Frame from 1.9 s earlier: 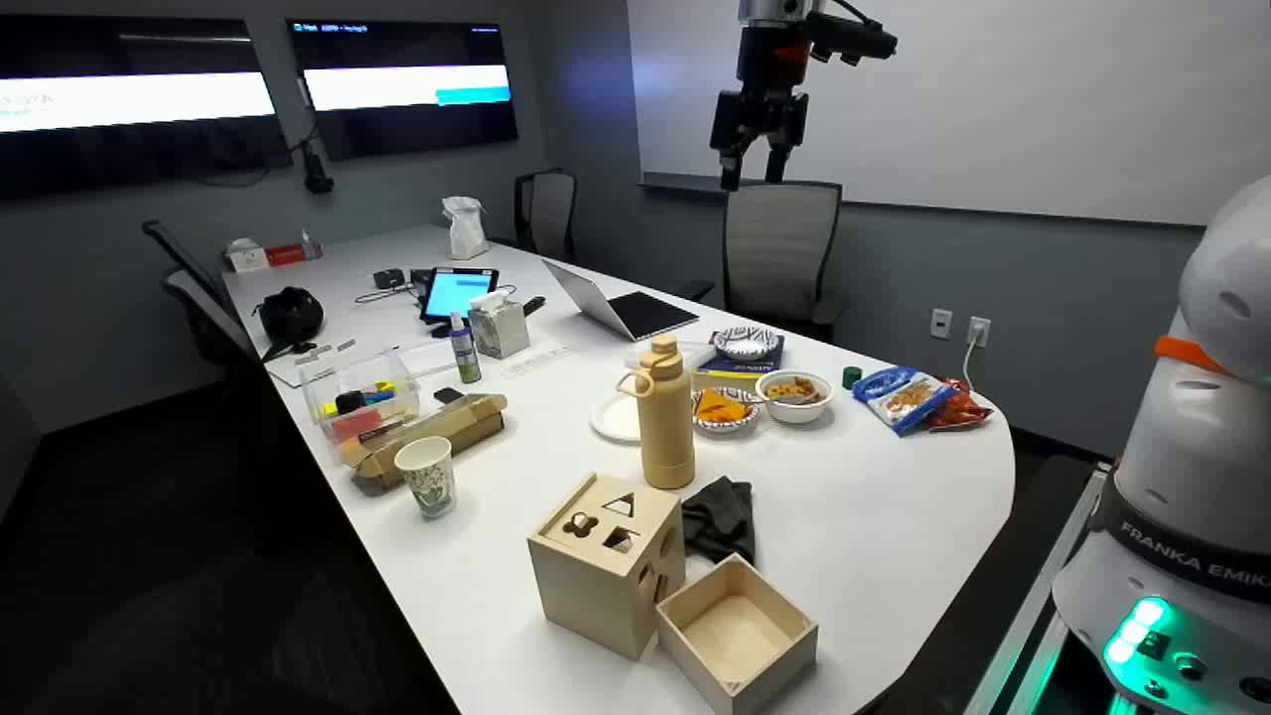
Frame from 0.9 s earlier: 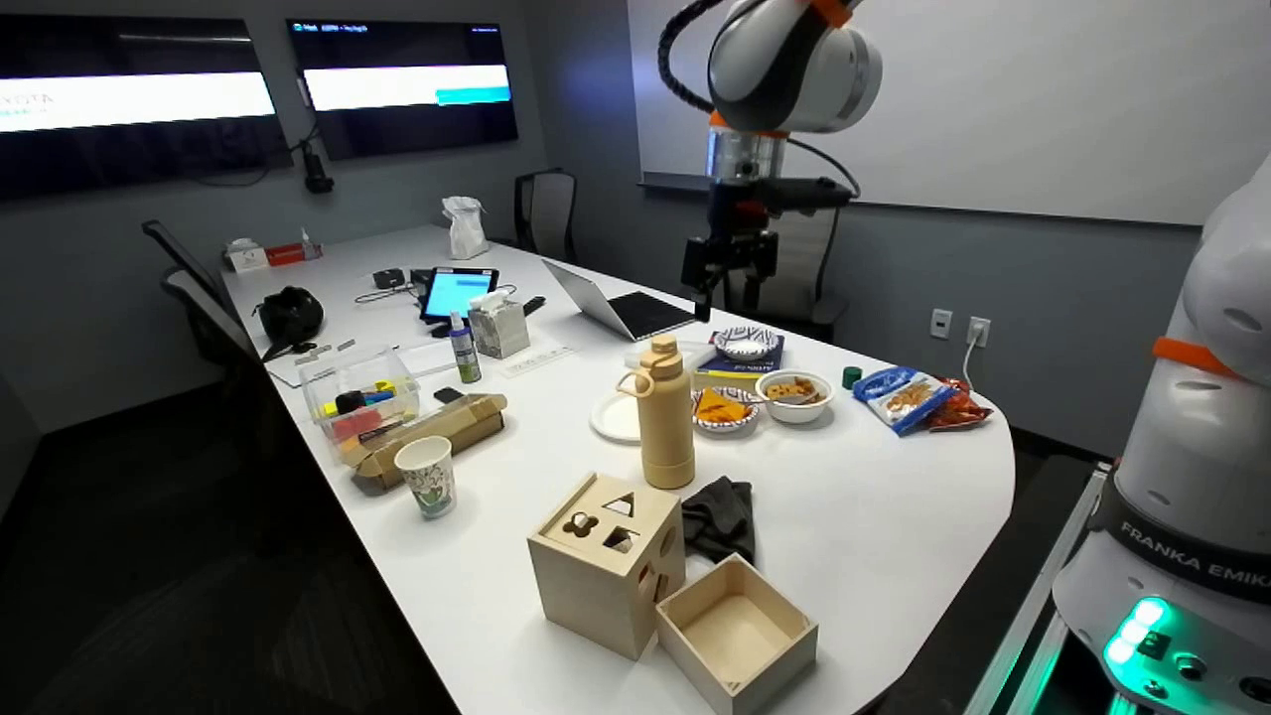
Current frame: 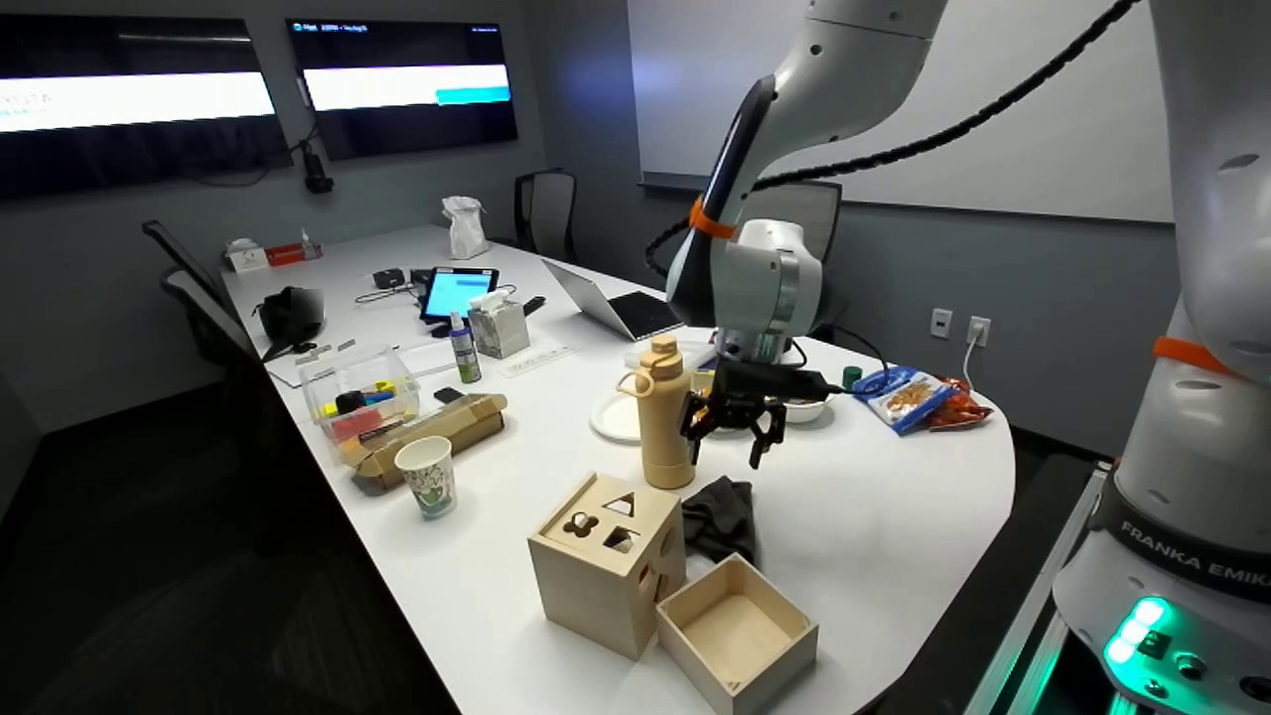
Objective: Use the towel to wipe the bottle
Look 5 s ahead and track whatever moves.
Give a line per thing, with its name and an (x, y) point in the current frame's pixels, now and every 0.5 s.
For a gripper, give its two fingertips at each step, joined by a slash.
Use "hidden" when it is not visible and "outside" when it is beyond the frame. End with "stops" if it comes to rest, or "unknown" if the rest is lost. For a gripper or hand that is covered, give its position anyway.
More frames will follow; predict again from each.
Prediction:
black towel: (719, 520) (719, 520) (719, 524) (719, 526) (748, 492) (732, 420) (709, 343) (681, 328) (687, 348) (697, 348) (685, 329)
gripper: (750, 467)/(695, 464) (744, 499)/(690, 494) (732, 517)/(706, 515) (718, 513)/(712, 512) (750, 473)/(744, 473) (750, 363)/(744, 362) (725, 282)/(720, 281) (692, 302)/(686, 301) (695, 331)/(690, 330) (703, 333)/(698, 332) (688, 305)/(683, 303)

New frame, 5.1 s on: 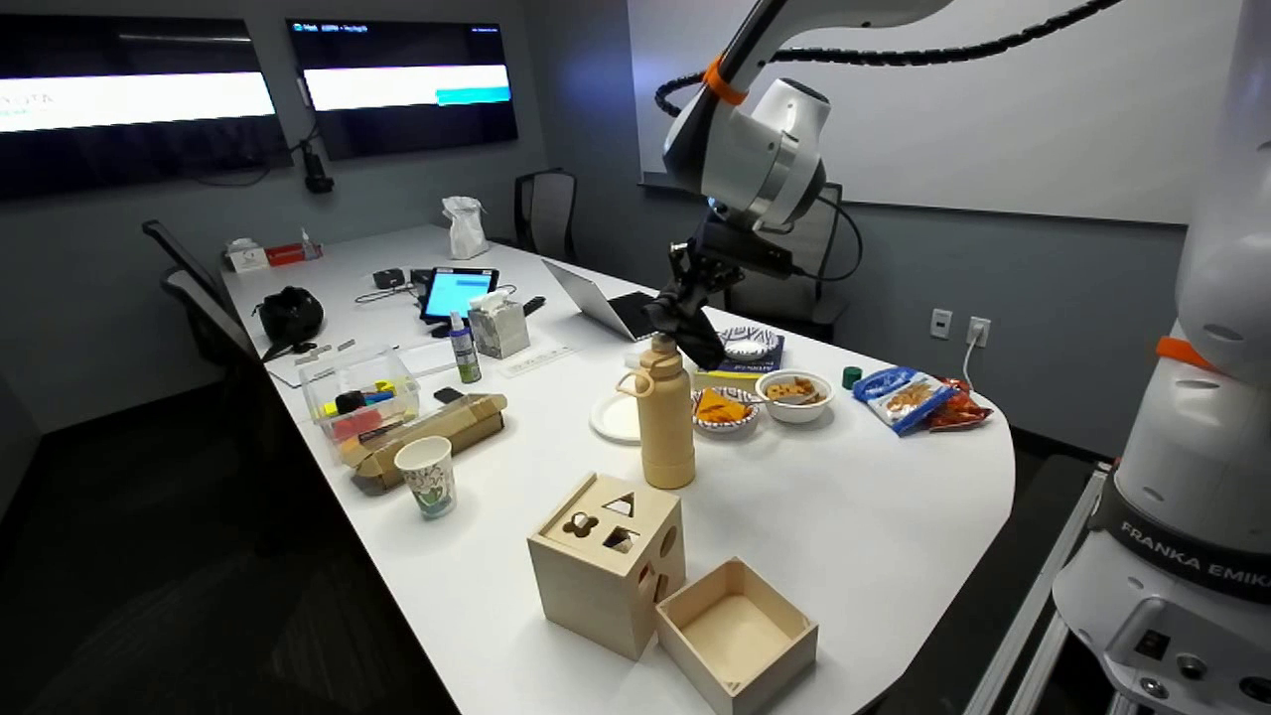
black towel: (683, 326) (681, 343) (679, 342) (663, 324) stops
gripper: (686, 303)/(681, 302) (685, 321)/(680, 320) (679, 323)/(674, 322) (657, 310)/(652, 309) (655, 317)/(650, 318) (640, 324)/(635, 325) (646, 320)/(641, 321) (656, 336)/(651, 338) (652, 335)/(646, 337) (650, 315)/(645, 316) (648, 308)/(643, 309)

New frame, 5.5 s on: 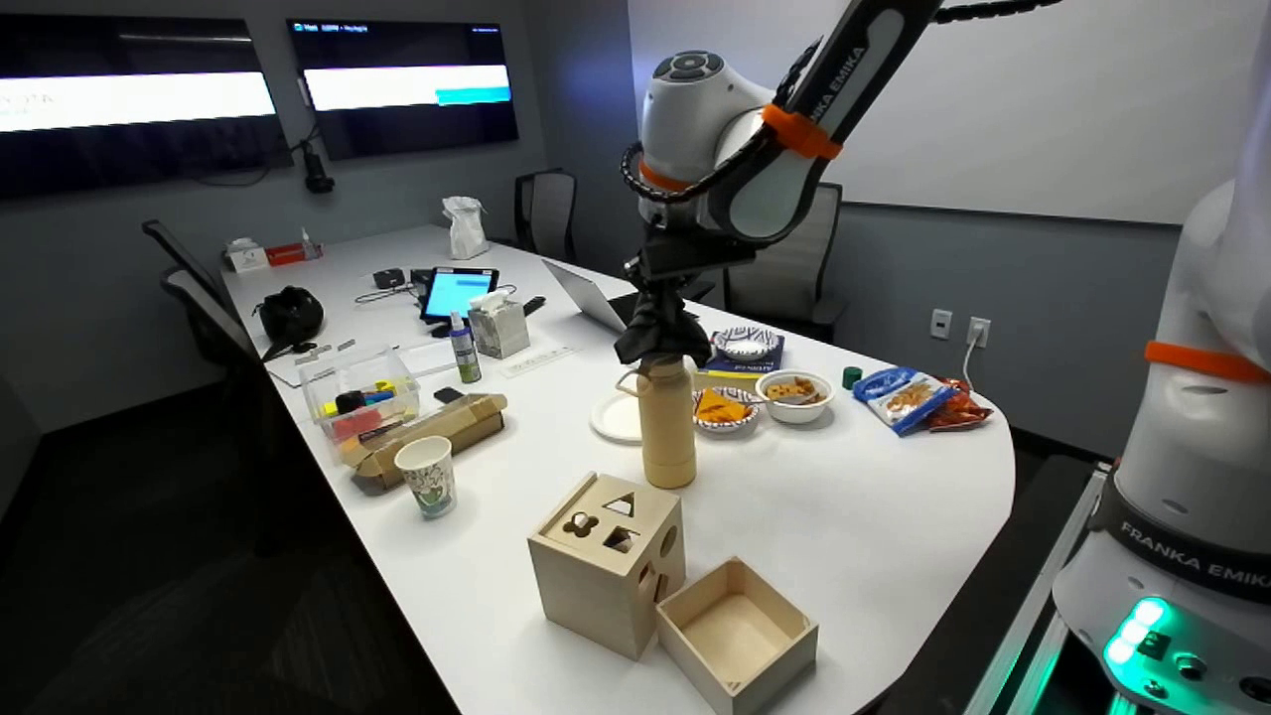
black towel: (663, 336) (679, 354) (679, 362) (675, 348) (675, 349) (677, 358) (675, 342) (714, 355) (753, 425) (712, 483) (688, 495)
gripper: (664, 304)/(658, 305) (679, 322)/(673, 323) (679, 329)/(673, 330) (675, 314)/(669, 315) (678, 317)/(672, 317) (685, 331)/(680, 332) (680, 312)/(675, 312) (717, 321)/(711, 322) (751, 393)/(745, 394) (712, 453)/(706, 454) (692, 457)/(670, 458)

